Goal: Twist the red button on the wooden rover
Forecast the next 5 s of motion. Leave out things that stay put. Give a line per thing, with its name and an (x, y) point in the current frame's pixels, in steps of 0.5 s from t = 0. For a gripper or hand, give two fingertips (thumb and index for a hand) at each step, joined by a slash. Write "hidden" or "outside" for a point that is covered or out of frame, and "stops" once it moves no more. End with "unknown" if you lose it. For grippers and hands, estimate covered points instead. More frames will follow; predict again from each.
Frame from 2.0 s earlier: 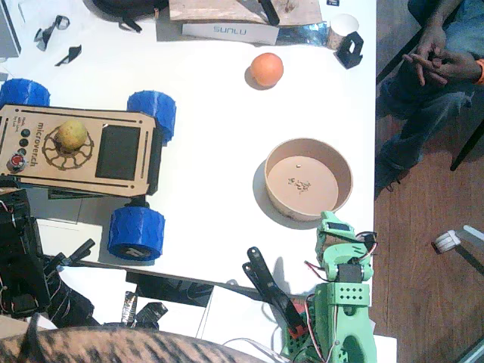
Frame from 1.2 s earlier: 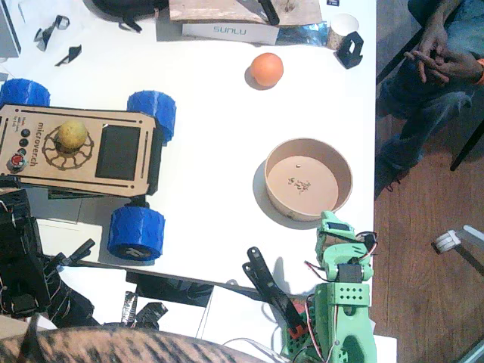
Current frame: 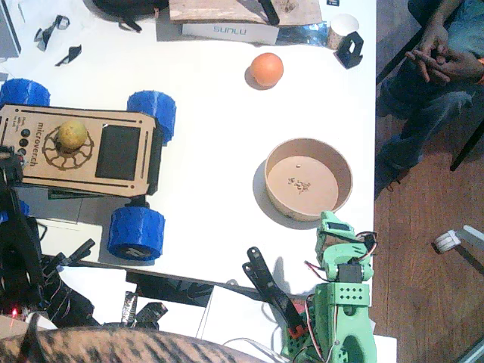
left gripper: (15, 163)/(8, 163) (14, 158)/(5, 158) (19, 158)/(7, 159) stops
hand on the left: (440, 51)/(427, 81) (440, 51)/(427, 81) (454, 50)/(432, 77) (468, 49)/(437, 74) (463, 36)/(442, 50) (463, 20)/(451, 25) outside outside outside outside outside
hand on the right: (438, 49)/(413, 51) (438, 49)/(413, 51) (446, 50)/(426, 61) (454, 51)/(439, 71) (461, 35)/(452, 73) (462, 24)/(481, 41) (456, 23)/(479, 37) stops

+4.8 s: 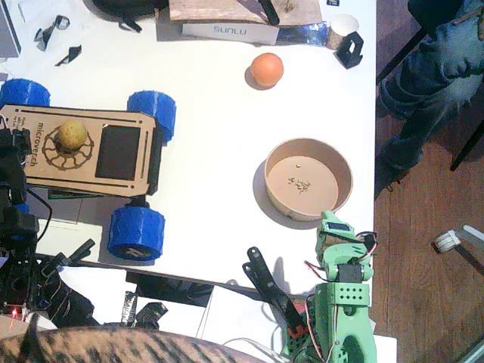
wooden rover with blue wheels: (78, 163) (78, 163) (78, 163) (78, 163) (78, 163) (78, 163) (79, 163) (81, 163) (84, 164) (88, 166) (93, 168)
round yellow fruit: (72, 135) (72, 135) (72, 135) (72, 135) (72, 135) (73, 135) (74, 135) (75, 135) (78, 137) (83, 139) (88, 141)
left gripper: (23, 159)/(10, 163) (23, 159)/(10, 163) (23, 158)/(11, 164) (23, 158)/(11, 164) (23, 157)/(12, 165) (23, 157)/(13, 165) (24, 157)/(14, 166) (25, 157)/(15, 166) (28, 159)/(19, 168) (33, 162)/(24, 172) (38, 166)/(29, 175)

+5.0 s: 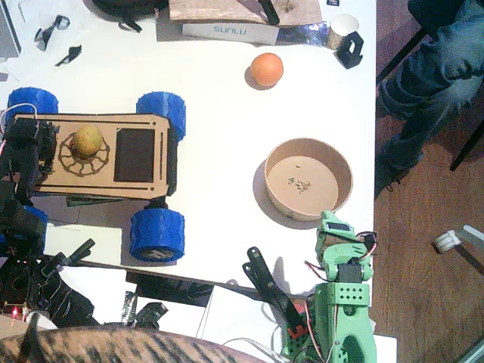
left gripper: (38, 166)/(29, 175) (40, 168)/(32, 177) (40, 168)/(33, 178) (41, 167)/(32, 178) (43, 165)/(32, 177) (44, 163)/(32, 175) (46, 161)/(32, 173) (33, 169)/(20, 177) (19, 177)/(9, 183) (7, 184)/(1, 189) (6, 186)/(0, 191)

